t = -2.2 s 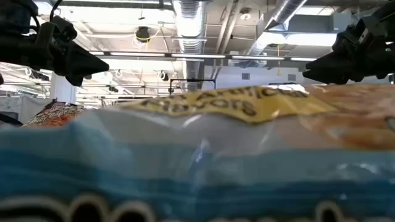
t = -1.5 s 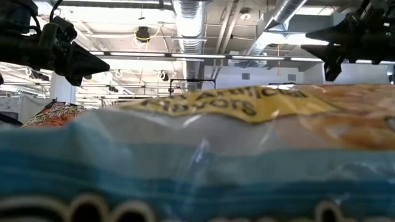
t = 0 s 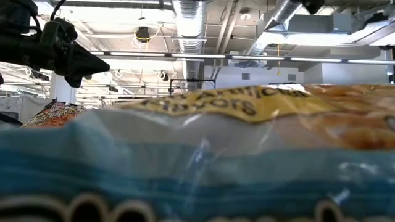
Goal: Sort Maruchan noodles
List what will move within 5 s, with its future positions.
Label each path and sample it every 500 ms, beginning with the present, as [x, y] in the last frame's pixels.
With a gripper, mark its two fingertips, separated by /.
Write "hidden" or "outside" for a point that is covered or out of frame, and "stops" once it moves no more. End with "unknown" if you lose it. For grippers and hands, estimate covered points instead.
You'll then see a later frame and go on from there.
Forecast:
orange and black noodle packet: hidden hidden hidden hidden hidden hidden hidden hidden [272, 60] [269, 49] [276, 51]
robot's right gripper: outside/[286, 3] [270, 18]/[259, 30] [257, 47]/[244, 55] [255, 94]/[241, 95] [254, 120]/[241, 118] [257, 140]/[247, 137] [258, 133]/[258, 133] [264, 95]/[264, 95] [251, 45]/[251, 45] [257, 40]/[257, 40] [267, 58]/[267, 58]

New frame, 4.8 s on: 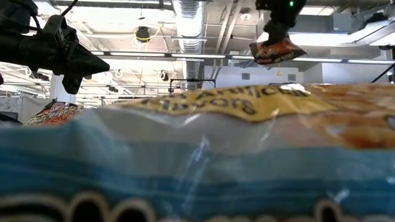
robot's left gripper: [109, 67]/[109, 67] [110, 67]/[110, 67] [110, 68]/[110, 68] [110, 67]/[110, 67] [109, 68]/[109, 68] [109, 63]/[109, 63] [109, 63]/[109, 63] [109, 64]/[109, 64] [110, 63]/[110, 63] [110, 51]/[111, 44] [111, 23]/[109, 15]
robot's right gripper: [268, 47]/[268, 47] [267, 79]/[267, 79] [260, 102]/[260, 102] [262, 108]/[262, 108] [262, 111]/[262, 110] [266, 120]/[267, 118] [267, 125]/[267, 124] [264, 123]/[265, 118] [259, 105]/[260, 98] [240, 70]/[244, 67] [221, 17]/[225, 19]

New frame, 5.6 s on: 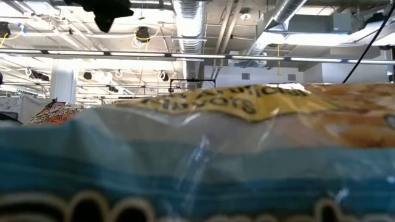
robot's left gripper: [136, 14]/[134, 7] [157, 31]/[153, 25] [179, 53]/[175, 46] [192, 92]/[187, 89] [200, 122]/[196, 123] [192, 139]/[189, 142] [189, 150]/[188, 151] [191, 143]/[191, 143] [195, 123]/[195, 123] [199, 97]/[199, 97] [192, 52]/[192, 52]

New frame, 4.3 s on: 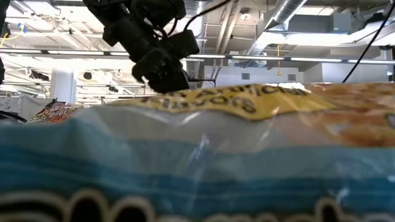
yellow noodle packet: hidden [191, 78] [178, 56] [162, 66] [152, 72] hidden hidden hidden hidden hidden hidden
robot's left gripper: [198, 109]/[198, 109] [195, 65]/[195, 65] [179, 44]/[179, 44] [159, 57]/[159, 57] [154, 80]/[154, 80] [156, 103]/[156, 103] [154, 112]/[154, 112] [148, 119]/[147, 120] [149, 114]/[150, 115] [154, 95]/[155, 93] [149, 113]/[151, 111]

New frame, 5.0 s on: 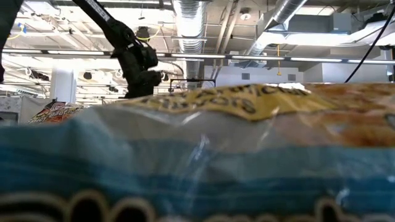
robot's left gripper: [149, 113]/[151, 111] [146, 125]/[147, 124] [146, 126]/[147, 126] [147, 126]/[147, 126] [148, 117]/[148, 117] [150, 92]/[150, 92] [152, 96]/[152, 96] [150, 107]/[150, 107] [150, 111]/[150, 111] [153, 114]/[154, 114] [148, 114]/[152, 111]

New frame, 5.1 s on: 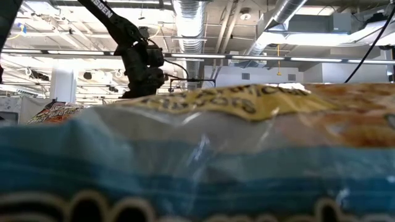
blue Maruchan noodle packet: [211, 159] [211, 159] [211, 159] [211, 159] [211, 159] [214, 158] [227, 152] [240, 146] [247, 141] [246, 126] [281, 69]
robot's left gripper: [148, 111]/[152, 108] [149, 71]/[152, 67] [145, 44]/[145, 38] [136, 38]/[135, 30] [131, 30]/[131, 21] [129, 20]/[129, 10] [126, 17]/[128, 6] stops
robot's right gripper: outside outside outside outside/[288, 0] outside/[269, 1] outside/[293, 36] outside/[317, 84] [389, 141]/[300, 150] [357, 180]/[317, 176] [336, 109]/[335, 109] [344, 14]/[344, 14]

